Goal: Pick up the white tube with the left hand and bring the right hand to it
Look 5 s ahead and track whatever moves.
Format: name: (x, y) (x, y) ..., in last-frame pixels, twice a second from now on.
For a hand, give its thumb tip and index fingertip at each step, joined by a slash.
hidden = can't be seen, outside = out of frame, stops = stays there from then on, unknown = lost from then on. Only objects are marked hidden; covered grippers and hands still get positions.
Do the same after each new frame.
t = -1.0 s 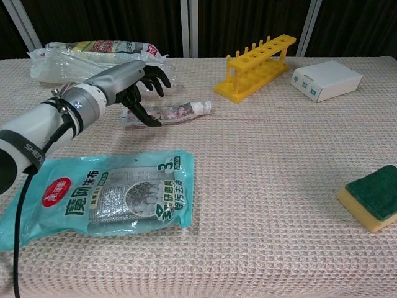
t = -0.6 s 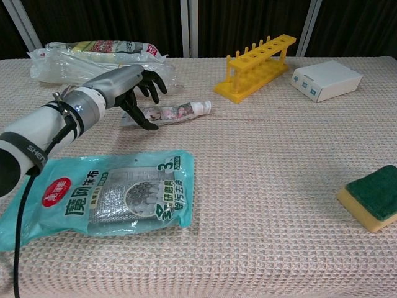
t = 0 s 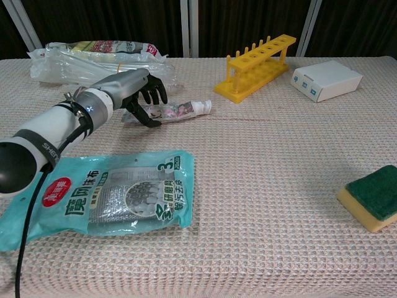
white floral tube: (167, 112) (165, 113) (179, 99) (205, 43) (220, 27) (223, 29) (219, 34) (203, 39) (190, 42) (176, 48) (155, 86)
left robot hand: (160, 124)/(166, 102) (160, 125)/(161, 106) (174, 110)/(171, 92) (200, 58)/(192, 34) (216, 45)/(206, 14) (216, 48)/(206, 18) (213, 53)/(203, 25) (209, 52)/(195, 27) (210, 39)/(190, 24) (200, 34)/(178, 25) (174, 75)/(165, 60)
right robot hand: outside outside outside outside outside outside outside outside (212, 9)/(222, 4) (206, 12)/(216, 14) outside

